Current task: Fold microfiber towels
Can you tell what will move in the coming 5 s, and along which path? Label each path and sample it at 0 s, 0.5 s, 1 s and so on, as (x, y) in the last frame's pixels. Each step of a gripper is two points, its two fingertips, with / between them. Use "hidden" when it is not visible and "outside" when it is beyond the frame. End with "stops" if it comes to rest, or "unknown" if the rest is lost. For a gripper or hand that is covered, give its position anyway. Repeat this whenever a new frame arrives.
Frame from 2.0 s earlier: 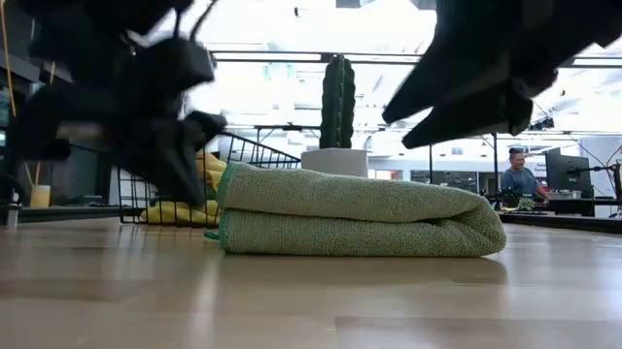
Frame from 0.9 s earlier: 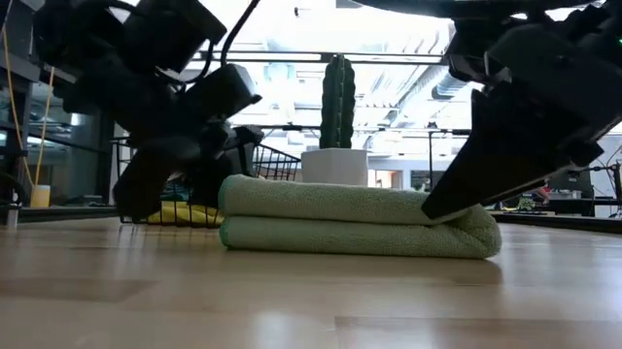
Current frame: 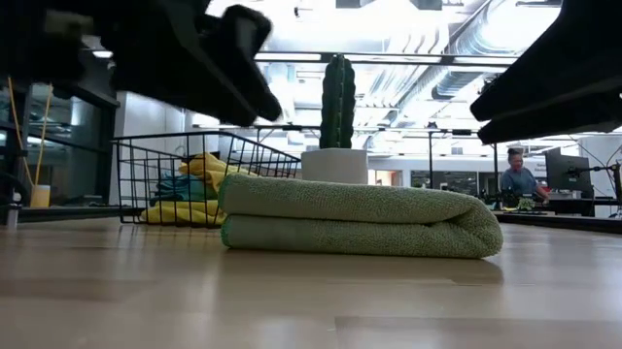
green microfiber towel: (358, 217) (349, 212) (314, 192) (279, 155) (243, 94) (233, 124) (230, 149) (228, 164) (226, 167) (223, 170) (220, 172)
robot's left gripper: (276, 86)/(258, 87) (314, 187)/(287, 219) (298, 220)/(294, 225) (260, 41)/(260, 41) (228, 45)/(228, 45) (227, 122)/(227, 122) (214, 114)/(214, 114) (228, 149)/(228, 150) (238, 118)/(238, 119) (276, 95)/(277, 94) (279, 138)/(279, 138)
robot's right gripper: (474, 110)/(481, 135) (469, 112)/(477, 136) (464, 112)/(473, 136) (461, 104)/(470, 131) (445, 114)/(457, 141) stops

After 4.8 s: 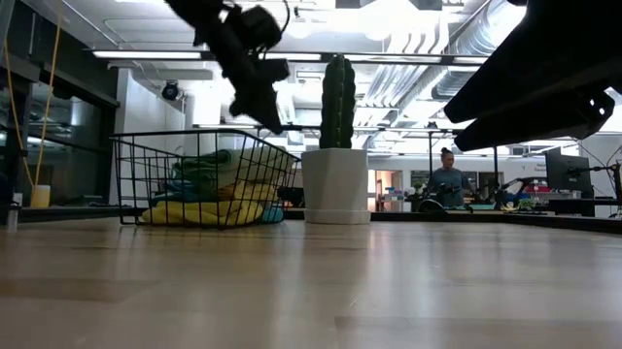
robot's left gripper: (280, 118)/(281, 118) (262, 162)/(262, 162) (274, 42)/(274, 42) outside outside (153, 42)/(153, 42) (151, 51)/(151, 51) stops
robot's right gripper: (449, 113)/(458, 142) (449, 113)/(458, 142) (447, 110)/(456, 140) (441, 103)/(453, 134) (427, 96)/(444, 125) (459, 16)/(472, 46) (506, 62)/(507, 63) (510, 118)/(510, 118) (434, 109)/(434, 109) (465, 86)/(465, 86) (490, 86)/(490, 86)

